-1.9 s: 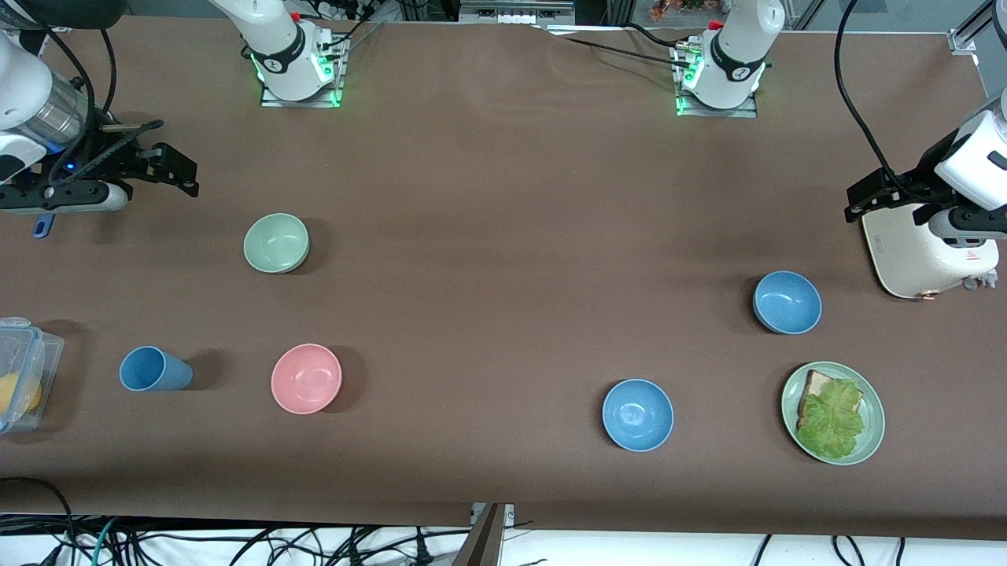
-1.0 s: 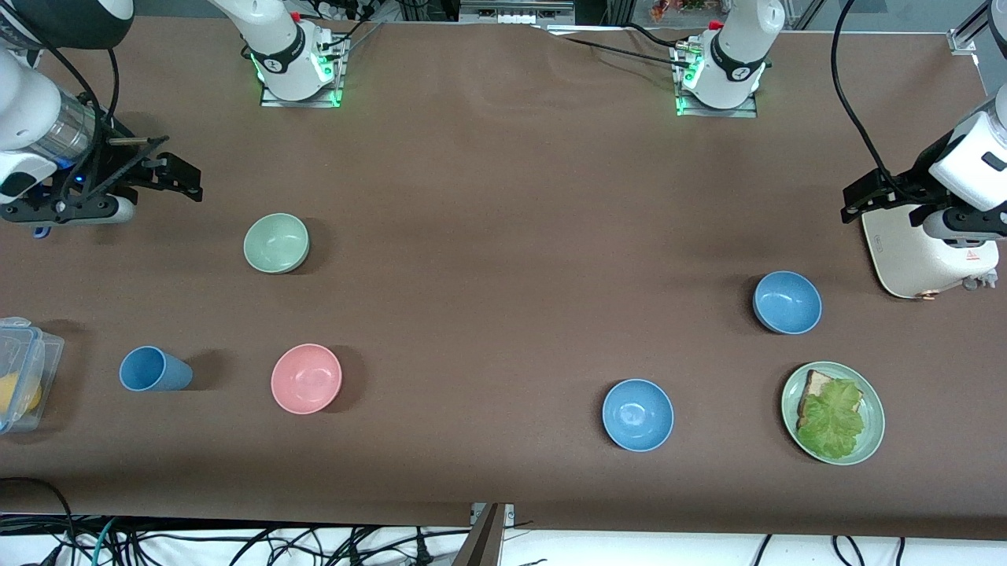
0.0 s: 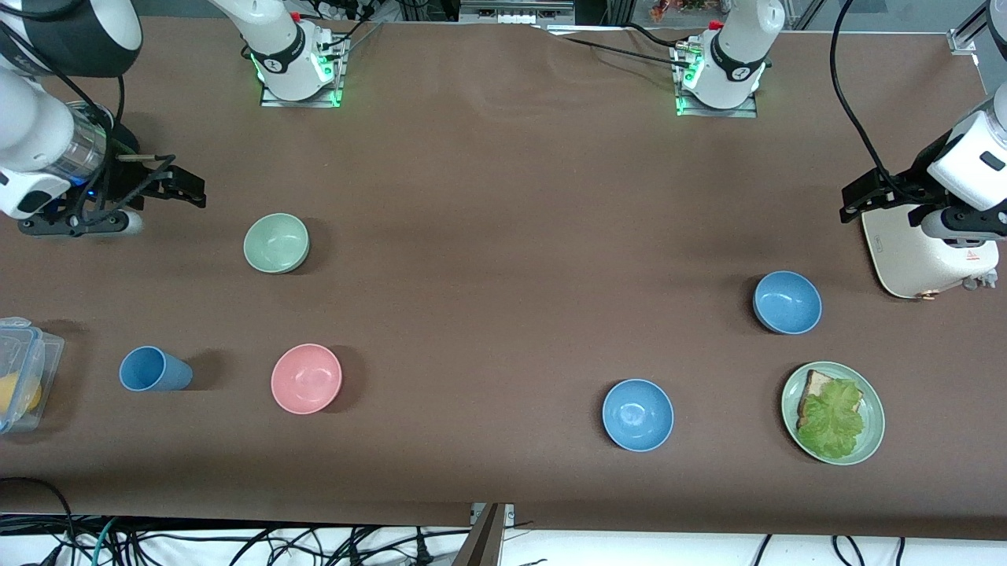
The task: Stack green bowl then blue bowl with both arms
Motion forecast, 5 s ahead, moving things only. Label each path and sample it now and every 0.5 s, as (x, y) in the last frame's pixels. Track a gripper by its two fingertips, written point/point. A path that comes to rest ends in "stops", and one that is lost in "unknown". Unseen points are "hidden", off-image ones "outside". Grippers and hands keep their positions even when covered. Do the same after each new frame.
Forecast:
green bowl: (277, 244) (277, 244) (277, 244) (277, 245) (277, 250) (297, 257) (413, 259) (495, 262) (524, 265) stops
robot's left gripper: (845, 216)/(908, 219) (845, 216)/(908, 219) (845, 216)/(908, 219) (845, 216)/(908, 219) (845, 216)/(908, 219) (845, 216)/(908, 219) (845, 216)/(909, 219) (845, 217)/(909, 219) (845, 217)/(909, 219) (841, 212)/(901, 213) (837, 262)/(889, 265)
robot's right gripper: (144, 204)/(200, 202) (173, 229)/(223, 229) (215, 238)/(258, 238) (229, 251)/(263, 252) (244, 253)/(253, 253) (255, 255)/(257, 255) (380, 258)/(382, 258) (490, 252)/(492, 253) (488, 260)/(506, 266) (379, 275)/(423, 291) (218, 249)/(269, 256)

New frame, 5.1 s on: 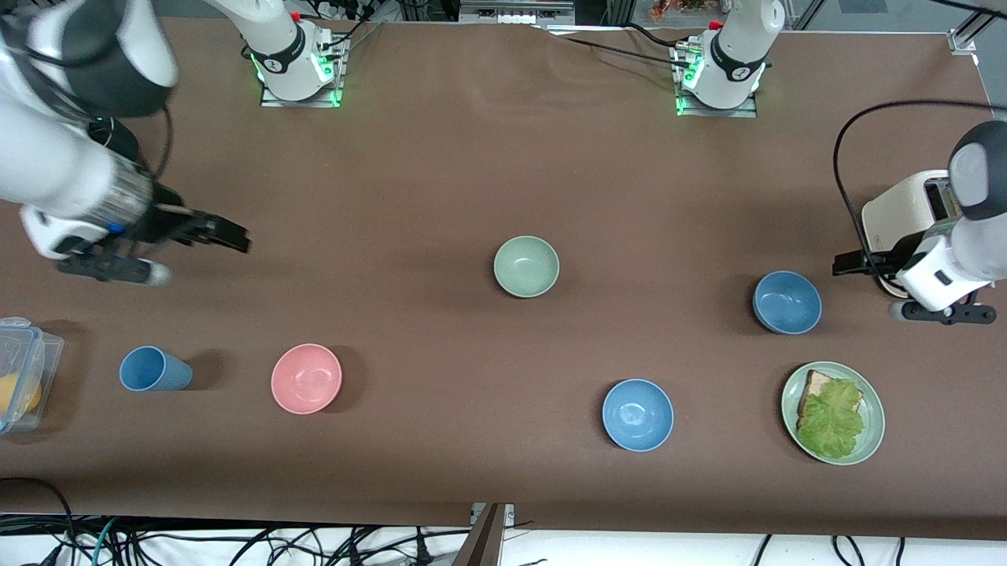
blue bowl: (787, 302) (787, 302) (787, 302) (789, 301) (753, 299) (651, 276) (550, 258) (519, 253) (524, 258) stops
robot's left gripper: (836, 269)/(887, 271) (818, 294)/(863, 298) (799, 301)/(834, 302) (813, 303)/(818, 303) (810, 302)/(812, 302) (678, 280)/(680, 280) (565, 268)/(567, 268) (549, 259)/(551, 260) (543, 260)/(563, 265) (563, 270)/(608, 278) (670, 256)/(722, 257)
robot's right gripper: (198, 241)/(249, 248) (138, 208)/(192, 214) (146, 208)/(204, 210) (140, 207)/(199, 209) (124, 208)/(186, 210) stops

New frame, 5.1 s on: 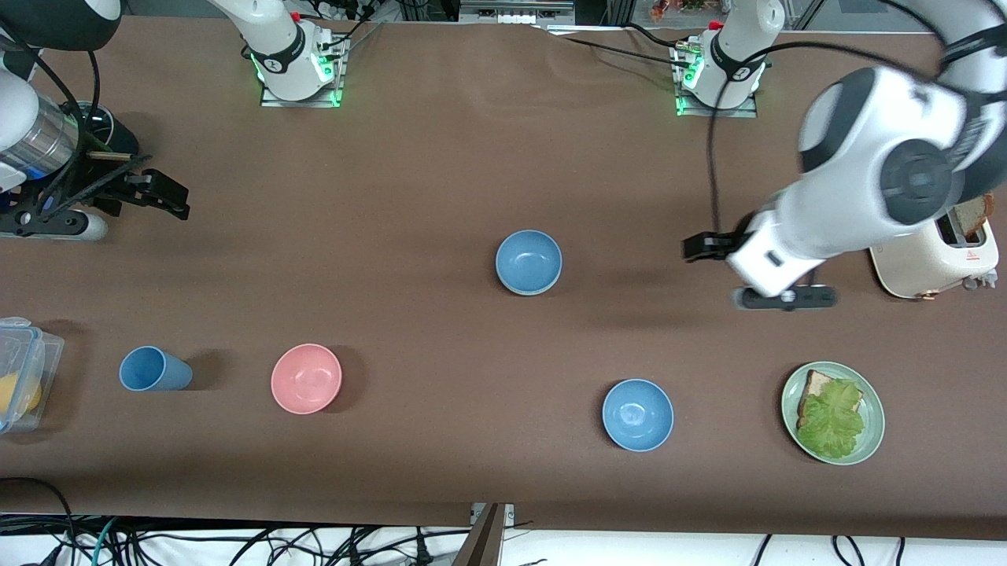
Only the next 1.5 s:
robot's left gripper: (688, 255)/(742, 255) (812, 237)/(872, 240) (814, 204)/(875, 208) unknown

